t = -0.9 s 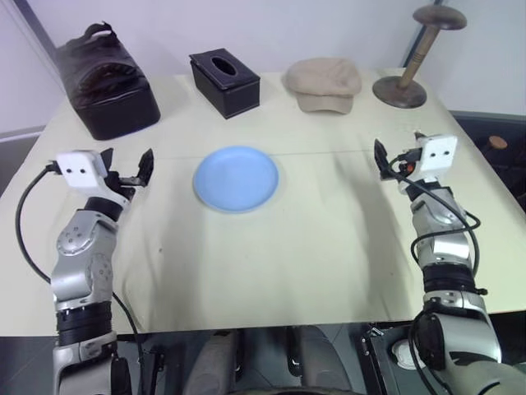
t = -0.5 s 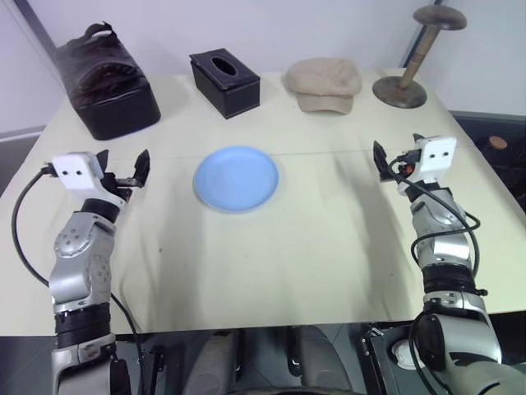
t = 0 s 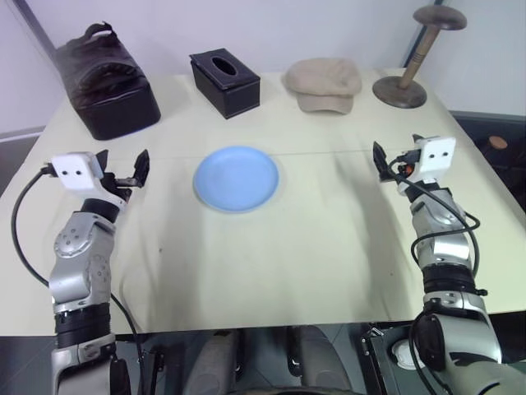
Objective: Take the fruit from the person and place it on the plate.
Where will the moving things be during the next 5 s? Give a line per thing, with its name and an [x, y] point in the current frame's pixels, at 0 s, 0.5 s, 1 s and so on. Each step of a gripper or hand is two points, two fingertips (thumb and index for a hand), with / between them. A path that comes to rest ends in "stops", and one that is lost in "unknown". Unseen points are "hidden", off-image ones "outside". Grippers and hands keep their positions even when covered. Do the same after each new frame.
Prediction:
yellow banana: hidden hidden [334, 64] [199, 97] [168, 107] [166, 114] [170, 115] [219, 118] [238, 155] [242, 168] [245, 170]
left gripper: [108, 150]/[147, 149] [106, 149]/[146, 148] [106, 149]/[145, 148] [105, 149]/[145, 149] [117, 150]/[154, 158] [152, 128]/[189, 137] [166, 120]/[194, 127] [210, 118]/[229, 136] [232, 142]/[241, 167] [209, 96]/[232, 128] [131, 113]/[166, 126]
right gripper: [374, 141]/[413, 134] [374, 144]/[413, 138] [374, 145]/[413, 138] [369, 146]/[407, 138] [324, 167]/[347, 149] [308, 172]/[329, 151] [309, 171]/[333, 152] [303, 169]/[327, 150] [303, 172]/[329, 155] [305, 171]/[332, 156] [316, 154]/[345, 141]
human hand: outside outside [353, 18]/[364, 25] [217, 56]/[231, 70] [185, 68]/[200, 83] [181, 75]/[197, 89] [188, 67]/[202, 86] [431, 129]/[434, 139] outside outside outside

